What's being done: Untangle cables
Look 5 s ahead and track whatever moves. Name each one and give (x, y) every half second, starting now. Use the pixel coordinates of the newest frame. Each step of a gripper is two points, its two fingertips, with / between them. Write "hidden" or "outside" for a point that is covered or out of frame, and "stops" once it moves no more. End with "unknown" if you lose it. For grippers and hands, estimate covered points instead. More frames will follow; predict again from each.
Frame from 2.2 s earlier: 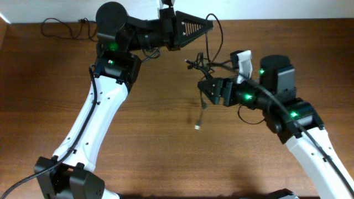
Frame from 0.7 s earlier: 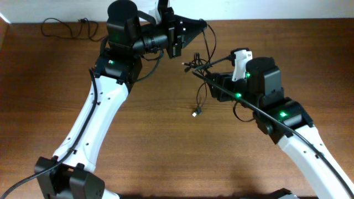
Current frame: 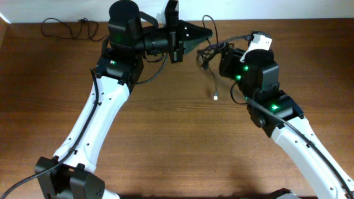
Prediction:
thin black cable: (209, 44) (218, 56) (179, 76) (148, 96) (196, 75) (211, 83) (210, 68) (208, 56) (212, 54) (218, 49) (194, 44)
thicker black USB cable: (211, 63) (245, 65) (235, 72) (178, 100) (200, 92) (209, 102) (210, 91) (211, 83) (215, 79) (222, 66) (234, 57)
robot's left gripper: (210, 34)/(210, 34) (189, 35)/(189, 35) (132, 68)/(132, 68) (117, 80)/(118, 79) (204, 55)/(204, 55) (230, 53)/(230, 53) (214, 29)/(214, 29) (214, 20)/(214, 20) (214, 17)/(214, 17) (216, 21)/(216, 21) (150, 30)/(150, 30)
robot's right gripper: (224, 47)/(234, 50) (266, 62)/(267, 62) (262, 76)/(262, 76) (279, 65)/(279, 65) (237, 69)/(252, 78) (236, 63)/(251, 71) (229, 75)/(242, 78) (229, 82)/(246, 85) (214, 77)/(234, 79) (217, 58)/(240, 62) (246, 63)/(247, 63)

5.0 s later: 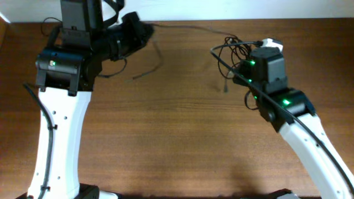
thin black cable: (194, 44) (176, 63) (192, 73) (198, 70) (201, 66) (202, 65) (175, 77) (190, 72) (209, 74) (211, 79) (208, 85)
thicker black USB cable: (234, 57) (211, 74) (210, 73) (215, 67) (214, 63) (212, 64) (182, 83) (199, 86) (215, 85) (214, 86) (210, 88)
robot's left gripper: (150, 30)/(150, 30) (119, 51)/(136, 43) (147, 54)/(173, 57) (174, 74)/(193, 50) (194, 79)/(202, 59) (197, 75)/(202, 61) (172, 66)/(172, 66) (176, 50)/(176, 50) (211, 50)/(211, 50) (216, 54)/(216, 54) (217, 54)/(217, 54)
robot's right gripper: (246, 63)/(247, 63) (223, 77)/(224, 77) (220, 75)/(220, 75) (227, 75)/(227, 75) (226, 75)/(226, 75) (223, 70)/(223, 70) (233, 86)/(234, 87) (233, 84)/(247, 91) (219, 88)/(237, 89) (231, 81)/(231, 81) (218, 83)/(235, 78)

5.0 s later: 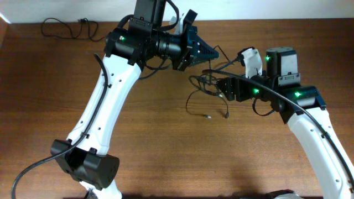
thin black cable: (208, 85) (202, 86) (203, 90) (189, 88) (201, 85) (204, 84) (206, 82) (182, 70) (162, 74) (135, 75) (104, 74)
thicker black USB cable: (210, 88) (204, 83) (214, 95) (191, 96) (206, 91) (210, 90) (214, 85) (242, 98) (246, 103) (244, 104) (242, 105)
robot's left gripper: (217, 54)/(217, 54) (219, 56)/(219, 56) (201, 54)/(201, 54) (161, 54)/(161, 54) (214, 46)/(214, 46) (218, 49)/(218, 49) (217, 49)/(217, 49) (163, 53)/(163, 53) (131, 48)/(131, 48) (122, 51)/(122, 51) (66, 40)/(66, 40)
robot's right gripper: (218, 83)/(235, 78) (215, 70)/(222, 66) (227, 78)/(227, 78) (264, 90)/(267, 91) (222, 87)/(238, 89) (210, 85)/(226, 83) (219, 75)/(219, 75) (275, 95)/(275, 95) (264, 91)/(265, 91) (246, 88)/(263, 96) (245, 89)/(262, 97)

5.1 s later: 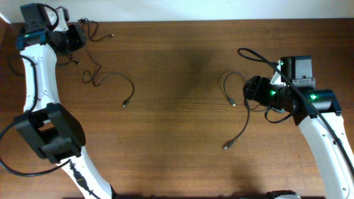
thin black cable: (98, 74) (124, 49) (188, 41) (213, 58) (222, 65) (223, 71) (228, 79) (227, 80) (227, 82) (226, 79) (192, 59)
robot's left gripper: (83, 39)/(83, 39) (93, 11)/(93, 11) (183, 5)/(183, 5) (207, 18)/(207, 18) (225, 25)/(225, 25) (208, 26)/(219, 18) (202, 43)/(218, 56) (230, 59)/(234, 74) (237, 65)/(241, 75) (238, 66)/(238, 66) (182, 26)/(182, 26)
robot's right gripper: (245, 88)/(262, 96) (245, 89)/(262, 97) (218, 84)/(237, 86) (204, 74)/(224, 63) (209, 68)/(232, 55) (221, 62)/(221, 62) (238, 50)/(238, 50) (240, 48)/(240, 48) (236, 52)/(236, 52) (236, 49)/(238, 55) (243, 55)/(259, 71)

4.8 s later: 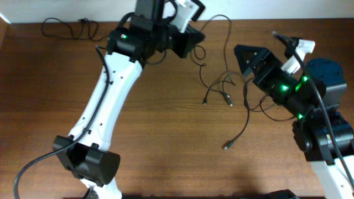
thin black cable: (215, 62) (159, 55) (148, 56) (95, 64) (72, 70) (71, 75) (70, 76) (70, 76) (80, 72) stops
robot's left gripper: (204, 37)/(204, 37) (146, 25)/(146, 25) (123, 25)/(123, 25) (56, 46)/(56, 46) (12, 62)/(32, 47) outside/(21, 77) (21, 70)/(41, 52) (65, 91)/(79, 88) (96, 73)/(96, 73) (87, 56)/(100, 47) (30, 71)/(42, 50)
robot's right gripper: (237, 49)/(251, 63) (247, 57)/(264, 75) (245, 61)/(263, 79) (245, 63)/(263, 81) (240, 65)/(259, 83) (240, 68)/(259, 86) (239, 70)/(259, 87) (239, 72)/(260, 90) (239, 72)/(259, 90) (239, 73)/(259, 90) (236, 75)/(257, 92)

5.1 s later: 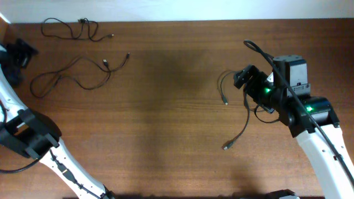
robot's left gripper: (25, 74)/(38, 51) (36, 106)/(48, 87) (38, 87)/(38, 87) (19, 76)/(22, 72) (22, 81)/(35, 61) (52, 78)/(52, 78) (35, 74)/(35, 74) (13, 66)/(13, 65) (23, 62)/(41, 53) (89, 80)/(89, 80) (98, 73)/(106, 72)
robot's right gripper: (236, 75)/(256, 92) (235, 75)/(255, 93) (234, 76)/(254, 93) (234, 76)/(254, 93) (234, 76)/(254, 93) (226, 84)/(246, 101) stops

